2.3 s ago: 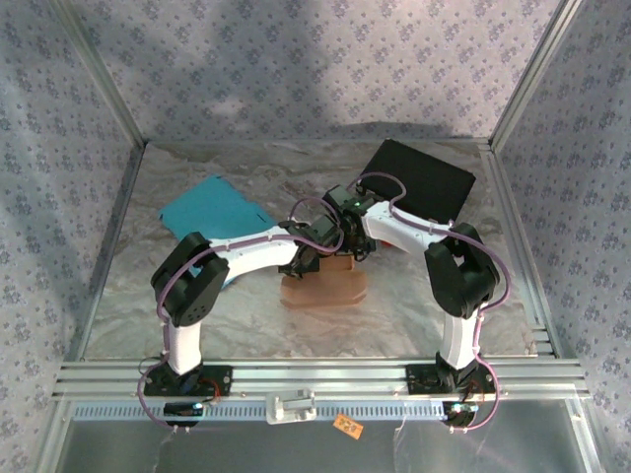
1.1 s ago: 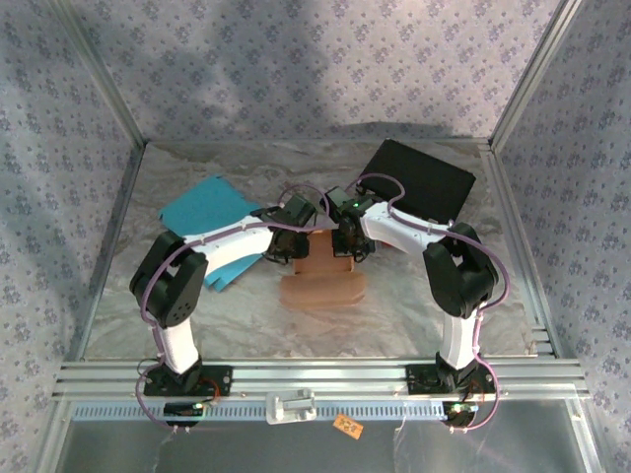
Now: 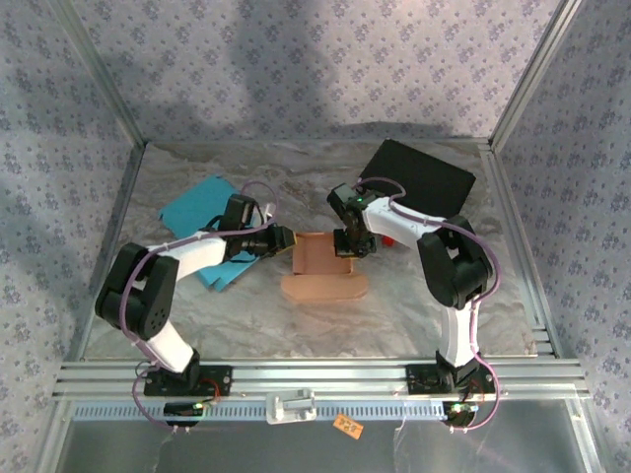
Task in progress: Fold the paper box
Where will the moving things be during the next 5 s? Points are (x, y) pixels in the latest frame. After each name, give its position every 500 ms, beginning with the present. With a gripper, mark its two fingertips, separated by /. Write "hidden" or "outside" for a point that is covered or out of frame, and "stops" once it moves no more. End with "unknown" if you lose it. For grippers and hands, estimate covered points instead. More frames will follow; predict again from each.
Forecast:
robot's left gripper: (292, 245)/(297, 242) (291, 247)/(295, 244) (293, 248)/(296, 247) (295, 249)/(298, 248) (295, 249)/(295, 249) (292, 253)/(292, 253) (288, 252)/(304, 249) (279, 270)/(285, 267) (286, 272)/(291, 270) (288, 271)/(293, 269) (291, 272)/(296, 270)

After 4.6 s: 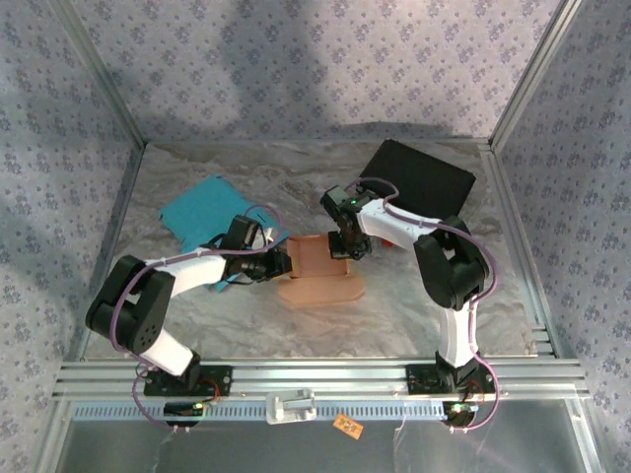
orange paper box: (319, 273) (320, 273) (320, 271) (320, 272) (317, 275) (312, 276) stops
robot's left gripper: (288, 271)/(293, 269) (290, 272)/(296, 270) (290, 272)/(293, 272) (292, 272)/(292, 272) (287, 274)/(292, 274) (286, 273)/(287, 273) (277, 276)/(282, 276) (279, 273)/(279, 273) (271, 259)/(284, 258) (280, 255)/(282, 255) (278, 252)/(279, 252)

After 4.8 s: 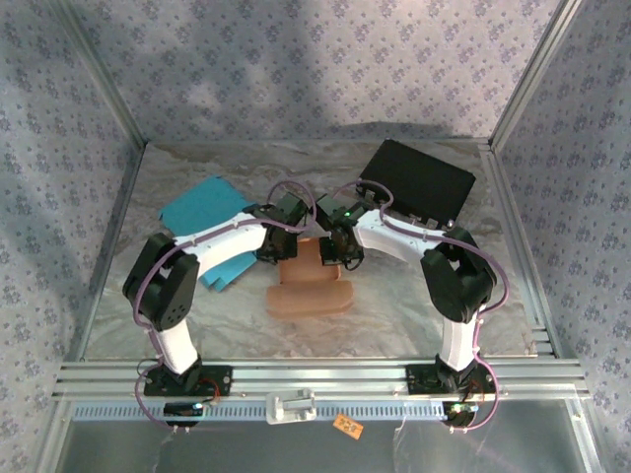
robot's left gripper: (279, 253)/(280, 253) (270, 252)/(283, 252) (281, 227)/(296, 225) (270, 247)/(280, 246) (273, 241)/(281, 237) (283, 248)/(287, 244) (286, 253)/(289, 251) (288, 263)/(291, 261) (289, 261)/(289, 261) (287, 263)/(287, 263) (282, 262)/(282, 262)
robot's right gripper: (336, 261)/(337, 261) (337, 261)/(338, 261) (341, 263)/(342, 263) (338, 264)/(339, 264) (340, 267)/(341, 267) (340, 268)/(341, 268) (340, 269)/(341, 269) (343, 273)/(344, 273) (344, 275)/(345, 275) (342, 273)/(343, 273) (339, 272)/(340, 272)

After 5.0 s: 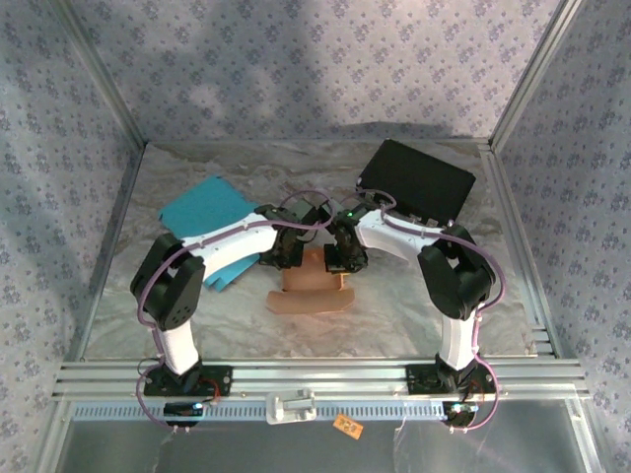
orange paper box: (312, 283) (311, 283) (309, 283) (307, 284) (307, 285) (307, 285) (320, 280) (330, 276) (332, 275) (335, 275) (337, 276)
robot's left gripper: (282, 262)/(282, 262) (280, 265)/(286, 265) (279, 265)/(280, 265) (275, 263)/(281, 264) (274, 264)/(287, 265) (273, 267)/(287, 267) (269, 270)/(284, 269) (250, 255)/(259, 251) (288, 281)/(296, 277) (297, 274)/(304, 269) (300, 271)/(307, 266)
robot's right gripper: (339, 272)/(340, 272) (338, 271)/(339, 271) (336, 271)/(337, 271) (335, 270)/(336, 270) (334, 271)/(335, 271) (334, 273)/(335, 273) (339, 275)/(340, 275) (363, 295)/(364, 296) (348, 295)/(352, 304) (347, 246)/(360, 261) (309, 256)/(325, 255)

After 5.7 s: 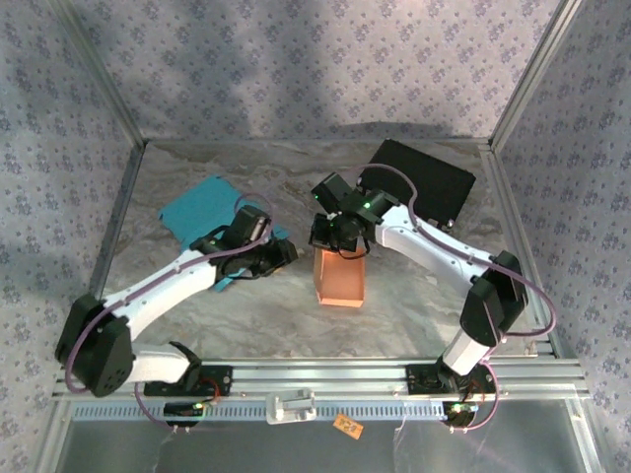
orange paper box: (339, 273) (345, 286) (345, 280) (345, 277) (344, 275) (344, 275) (343, 273) (341, 267) (336, 253) (327, 238) (320, 227)
robot's left gripper: (285, 263)/(295, 257) (264, 279)/(275, 274) (266, 284)/(277, 280) (289, 280)/(300, 284) (293, 267)/(307, 274) (298, 263)/(310, 267) (301, 266)/(309, 269) (304, 264)/(305, 264) (303, 245)/(303, 245) (292, 218)/(292, 218) (292, 219)/(292, 219)
robot's right gripper: (319, 244)/(319, 244) (342, 246)/(342, 246) (345, 244)/(346, 246) (365, 229)/(372, 245) (395, 230)/(411, 235) (373, 247)/(386, 244) (365, 241)/(373, 237) (368, 242)/(368, 242) (365, 232)/(366, 232) (350, 212)/(350, 212) (345, 210)/(346, 210)

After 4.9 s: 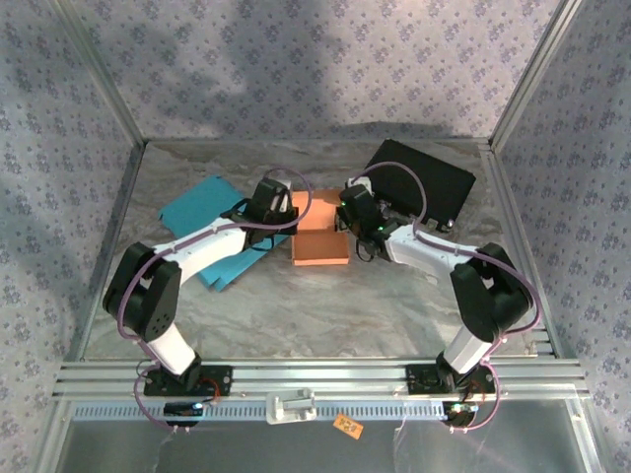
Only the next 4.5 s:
orange paper box: (319, 228) (321, 226) (324, 231) (327, 236) (328, 238) (329, 238) (330, 241) (330, 243) (331, 244) (333, 252)
robot's left gripper: (292, 218)/(292, 218) (292, 220)/(292, 220) (298, 230)/(298, 230) (299, 232)/(299, 232) (301, 233)/(301, 233) (301, 234)/(302, 234) (302, 234)/(302, 234) (294, 251)/(304, 251) (287, 267)/(296, 268) (276, 265)/(287, 264)
robot's right gripper: (346, 209)/(346, 209) (343, 210)/(344, 210) (350, 220)/(350, 220) (347, 229)/(364, 234) (351, 225)/(359, 240) (336, 203)/(340, 219) (337, 216)/(337, 219) (339, 228)/(339, 229) (346, 244)/(346, 245) (350, 263)/(350, 263)

